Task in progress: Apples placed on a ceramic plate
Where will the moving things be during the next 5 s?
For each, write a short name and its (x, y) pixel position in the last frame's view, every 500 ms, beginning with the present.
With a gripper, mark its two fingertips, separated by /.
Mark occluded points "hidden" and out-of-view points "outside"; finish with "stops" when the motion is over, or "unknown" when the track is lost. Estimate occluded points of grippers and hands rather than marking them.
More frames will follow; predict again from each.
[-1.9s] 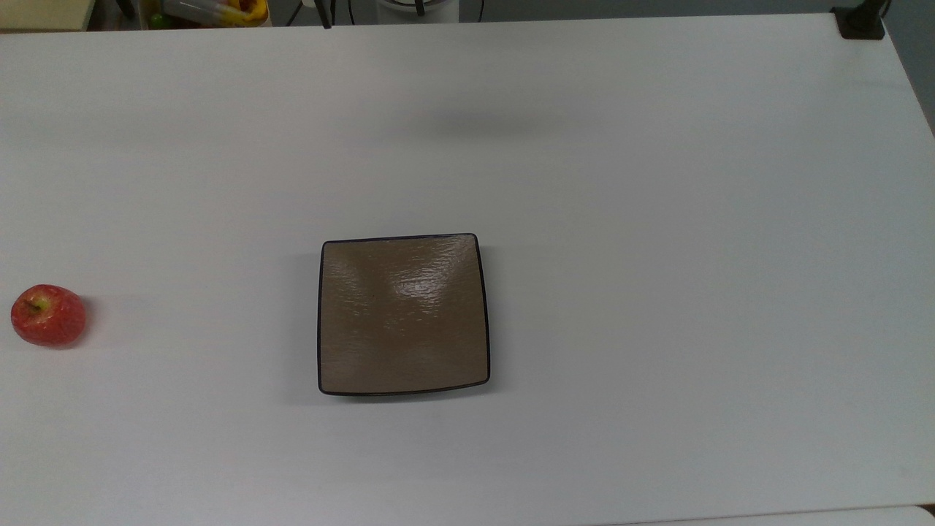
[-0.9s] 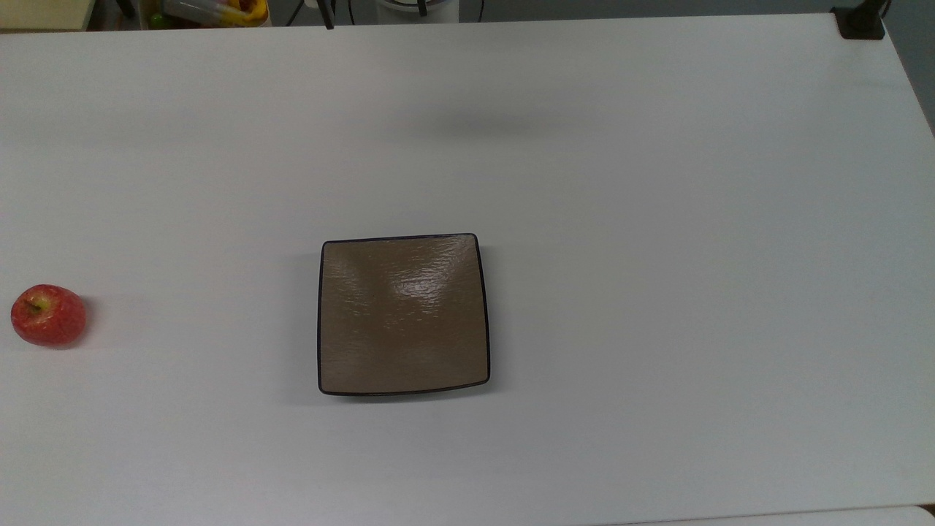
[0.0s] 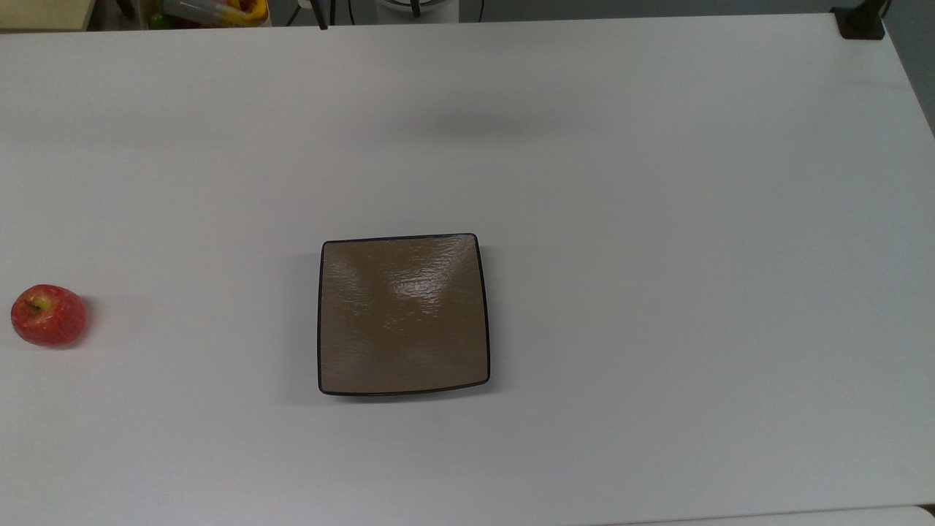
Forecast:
red apple: (48, 316) (48, 316) (48, 316) (48, 316) (48, 316) (48, 316) (48, 316) (50, 317) (54, 318) (30, 314) (20, 266)
black two-finger gripper: (324, 28)/(416, 15) (264, 41)/(359, 26) (138, 75)/(240, 71) (50, 148)/(144, 159) (1, 217)/(77, 242) (0, 266)/(64, 294) (1, 291)/(69, 320) (15, 303)/(83, 331) (26, 310)/(87, 336) (8, 306)/(62, 332) (0, 259)/(55, 286)

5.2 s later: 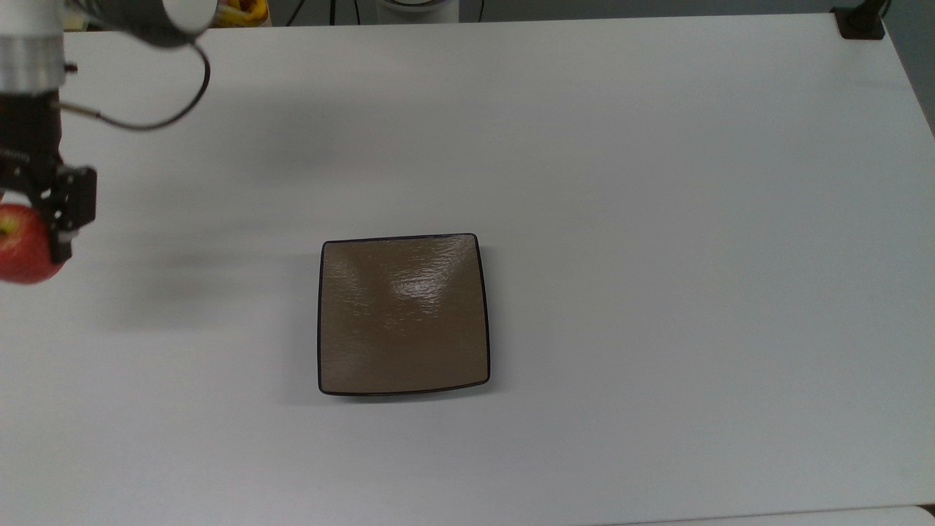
red apple: (20, 243) (180, 166) (327, 174) (373, 251) (396, 299) (405, 315) stops
black two-finger gripper: (0, 235)/(57, 263) (139, 163)/(223, 177) (291, 178)/(367, 176) (341, 259)/(407, 251) (365, 307)/(426, 299) (373, 325)/(435, 316) (365, 322)/(442, 311) (359, 272)/(445, 261) (344, 151)/(440, 141) (343, 47)/(440, 41) outside

